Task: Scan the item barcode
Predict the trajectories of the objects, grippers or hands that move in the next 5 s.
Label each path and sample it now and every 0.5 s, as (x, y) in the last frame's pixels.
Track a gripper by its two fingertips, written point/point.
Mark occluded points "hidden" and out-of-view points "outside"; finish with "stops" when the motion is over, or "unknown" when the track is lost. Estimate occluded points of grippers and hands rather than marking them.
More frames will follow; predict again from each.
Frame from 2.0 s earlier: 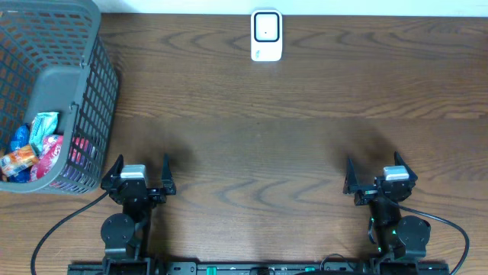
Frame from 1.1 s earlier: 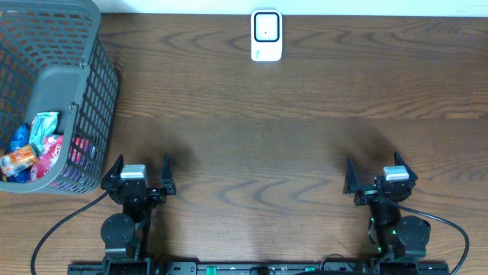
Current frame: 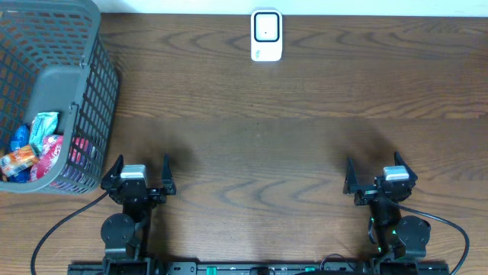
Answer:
pink and purple pack: (61, 162) (61, 162) (61, 162) (61, 162) (61, 162) (61, 162) (61, 162) (61, 162) (61, 162) (56, 145) (46, 103)
robot's left gripper: (124, 156)/(165, 156) (142, 152)/(181, 159) (158, 148)/(200, 177) (134, 85)/(180, 101) (27, 12)/(83, 8) outside/(2, 63) (16, 122)/(48, 92) (41, 144)/(72, 119) (50, 161)/(80, 138) (72, 156)/(75, 154) (49, 120)/(52, 116)

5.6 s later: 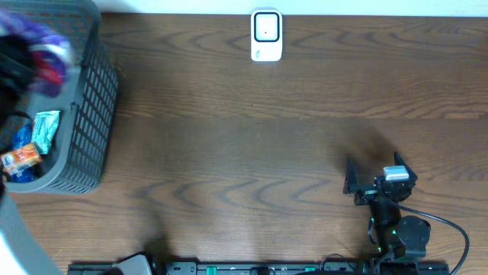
pink and purple pack: (34, 52) (209, 67) (262, 98) (272, 114) (279, 115) stops
robot's left gripper: (26, 46)/(30, 41) (234, 62)/(239, 63) (271, 100)/(275, 101) (262, 97)/(290, 104) (116, 18)/(156, 10) outside/(22, 80) (12, 144)/(40, 125) (19, 153)/(40, 140) (29, 163)/(36, 159) (41, 157)/(42, 156) (27, 54)/(29, 52)

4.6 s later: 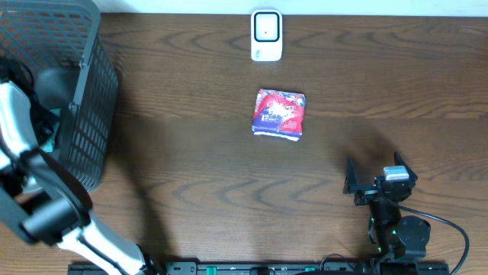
pink and purple pack: (279, 115) (279, 115) (279, 115) (287, 114) (306, 113) (314, 113) stops
small orange packet: hidden hidden (168, 23) hidden hidden hidden (278, 122) stops
robot's left gripper: (39, 145)/(40, 144) (56, 39)/(58, 38) (227, 73)/(229, 74) (234, 113)/(235, 113) (268, 127)/(269, 127) (268, 125)/(283, 133) (208, 60)/(236, 67) outside/(34, 55) (12, 127)/(43, 114) (43, 137)/(70, 130) (36, 135)/(61, 127)

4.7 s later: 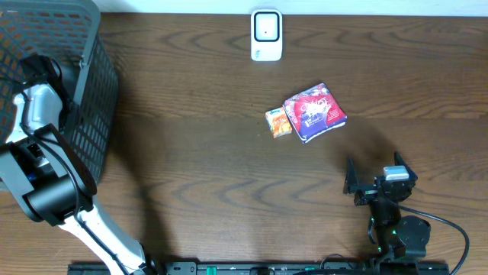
teal packet: hidden (46, 132) (29, 77) (87, 72) (203, 110) (253, 122) (258, 119) (262, 115) stops
robot's left gripper: (42, 133)/(70, 125) (44, 135)/(50, 133) (47, 99)/(49, 97) (125, 48)/(128, 46) (244, 108)/(247, 108) (251, 125)/(264, 121) (249, 111)/(273, 108) (130, 47)/(162, 37) outside/(23, 94) (3, 174)/(28, 159) (17, 165)/(40, 150)

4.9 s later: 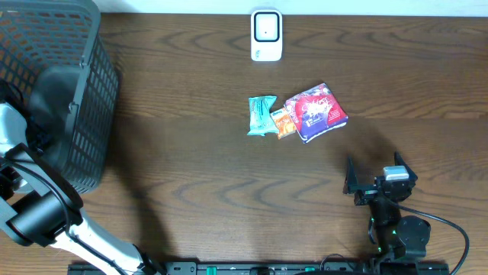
blue snack packet: (27, 153) (30, 151) (36, 144) (114, 90) (195, 43) (215, 74) (235, 106) (239, 112) stops
robot's left gripper: (17, 166)/(40, 151) (18, 179)/(38, 164) (28, 164)/(31, 161) (46, 52)/(50, 49) (195, 60)/(198, 58) (222, 108)/(234, 101) (216, 101)/(237, 89) (158, 124)/(202, 120) (149, 132)/(191, 124) stops
robot's right gripper: (349, 158)/(392, 153) (349, 158)/(392, 153) (349, 158)/(392, 153) (349, 158)/(392, 153) (349, 158)/(392, 153) (349, 158)/(392, 153) (349, 158)/(392, 153) (349, 158)/(392, 153) (347, 158)/(389, 152) (317, 179)/(344, 157) (349, 167)/(380, 142)

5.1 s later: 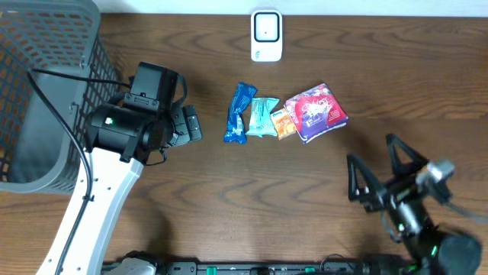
pink and purple pack: (316, 113) (316, 113) (316, 113) (314, 112) (324, 108) (344, 102) (353, 95) (349, 93) (326, 98) (322, 99) (322, 99)
robot's right gripper: (350, 152)/(384, 134) (334, 102)/(370, 97) (327, 96)/(359, 93) (325, 106)/(342, 106) (329, 111)/(329, 111) (391, 85)/(391, 85) (377, 100)/(377, 100) (319, 100)/(342, 93) (360, 56)/(401, 64) (343, 83)/(372, 94) (329, 91)/(344, 99)

